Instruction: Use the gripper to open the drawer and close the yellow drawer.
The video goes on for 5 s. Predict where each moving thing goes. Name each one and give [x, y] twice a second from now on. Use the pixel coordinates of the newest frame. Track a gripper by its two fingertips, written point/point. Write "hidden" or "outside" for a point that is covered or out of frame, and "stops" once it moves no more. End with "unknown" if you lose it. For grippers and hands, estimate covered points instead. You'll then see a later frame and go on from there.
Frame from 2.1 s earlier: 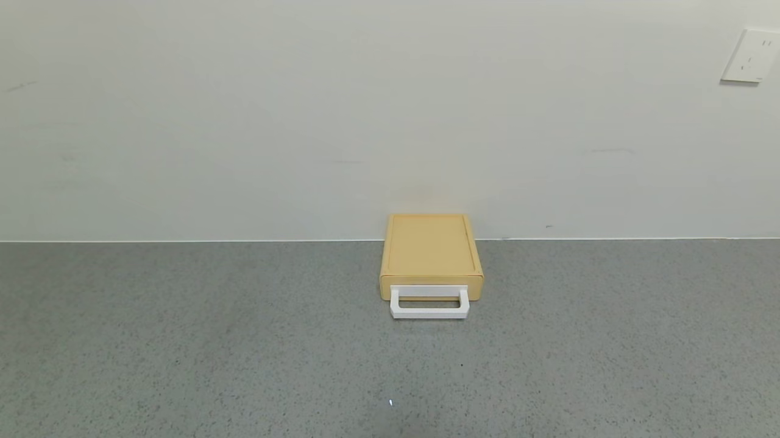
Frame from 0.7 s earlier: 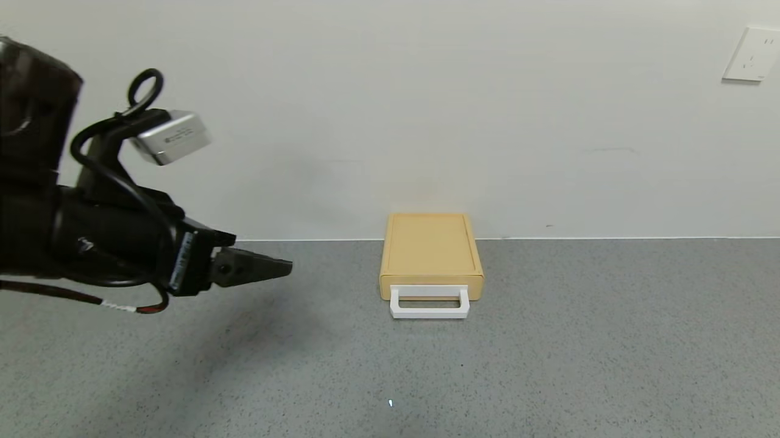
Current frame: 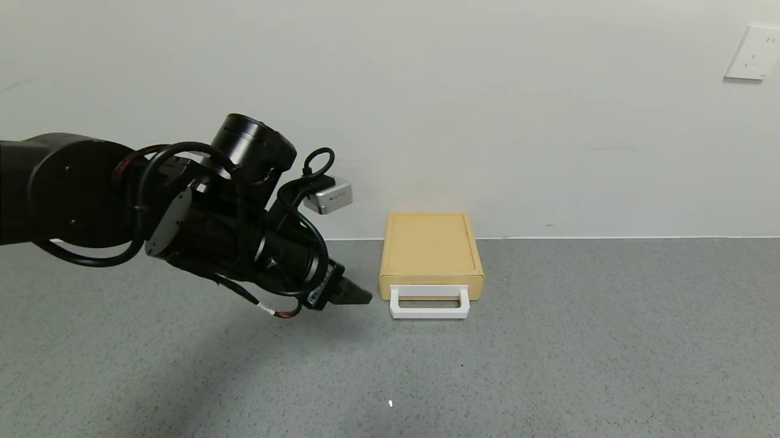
yellow drawer with white handle: [431, 265] [431, 265] [431, 265] [431, 265] [431, 265] [431, 265] [431, 265] [431, 265] [431, 273] [431, 283] [435, 303]
robot's left gripper: [330, 273]/[371, 301] [352, 289]/[358, 293] [389, 282]/[391, 284] [428, 286]/[431, 287] [433, 295]/[436, 295] [432, 301]/[434, 301] [425, 299]/[428, 300] [424, 304]/[427, 305] [425, 315]/[427, 315] [423, 338]/[426, 338] [426, 361]/[429, 361]

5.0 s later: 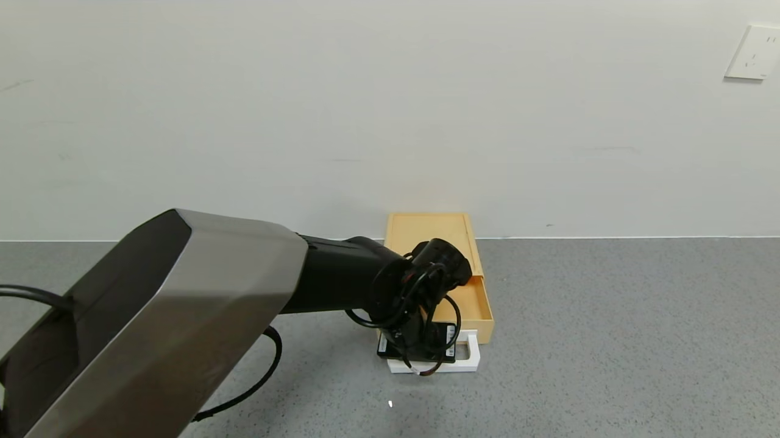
yellow drawer with white handle: [435, 303] [434, 310] [434, 319] [435, 328] [435, 337] stops
robot's left gripper: [426, 361]/[429, 361] [426, 370]/[429, 370] [424, 380]/[428, 380] [426, 393]/[429, 394] [424, 404]/[428, 404] [429, 392]/[433, 392] [415, 359]/[419, 359] [411, 332]/[414, 334] [397, 339]/[399, 341] [414, 368]/[415, 372] [434, 404]/[436, 408]

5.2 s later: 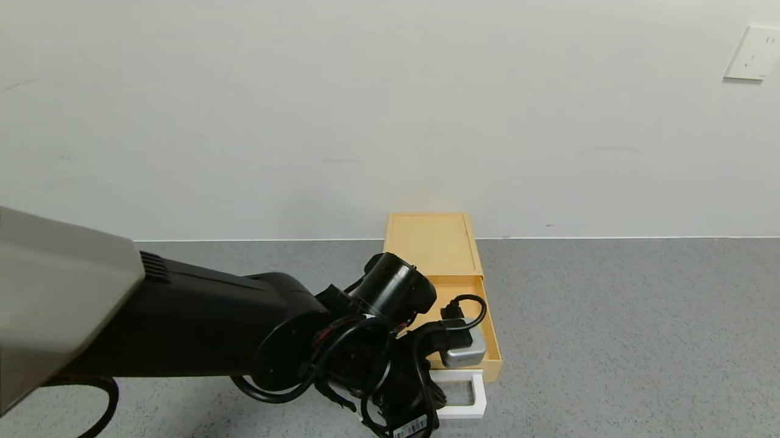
yellow drawer with white handle: [435, 337] [435, 337] [435, 337] [434, 333] [434, 327] [433, 317] [433, 309] [432, 301] [432, 291] [432, 281] [431, 274]
robot's left gripper: [439, 403]/[440, 408] [440, 398]/[441, 402] [434, 392]/[435, 395] [429, 376]/[431, 380] [428, 362]/[429, 365] [428, 350]/[429, 353] [430, 338]/[431, 341] [428, 326]/[429, 329] [428, 314]/[429, 316] [427, 304]/[428, 306] [427, 293]/[428, 296]

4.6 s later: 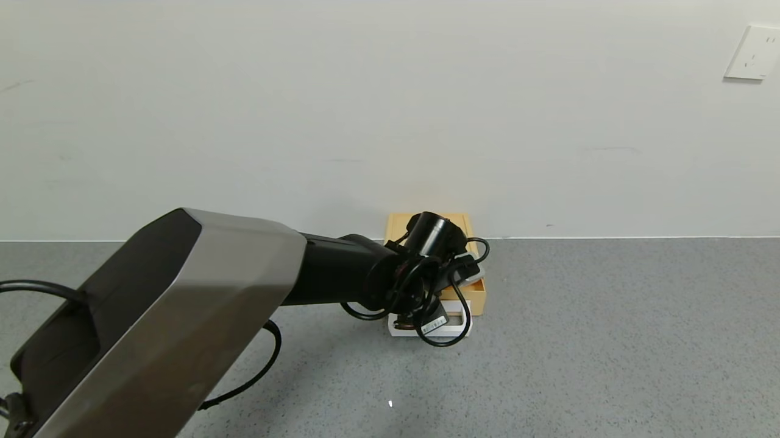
robot's left gripper: [427, 301]/[428, 303] [427, 292]/[428, 295] [425, 285]/[426, 288] [424, 285]/[425, 288] [425, 275]/[426, 277] [424, 243]/[426, 246] [414, 268]/[417, 270] [391, 266]/[393, 267] [344, 258]/[367, 270] [296, 219]/[334, 240] [226, 209]/[278, 227]

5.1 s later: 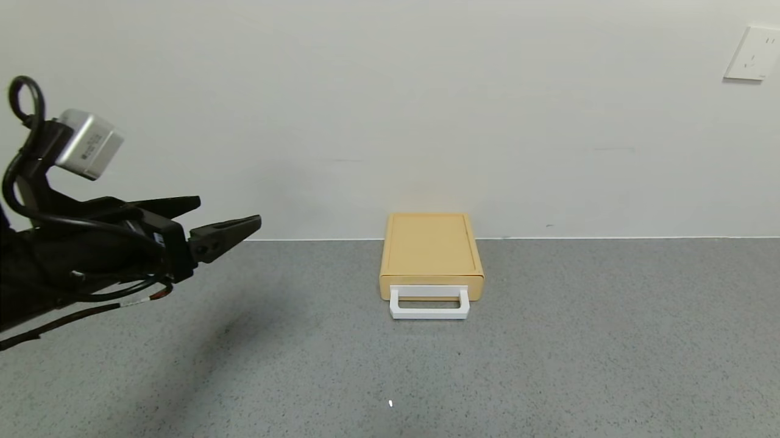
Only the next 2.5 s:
robot's left gripper: [216, 208]/[269, 227] [131, 231]/[199, 255] [39, 280]/[124, 309] outside/[33, 434] outside outside

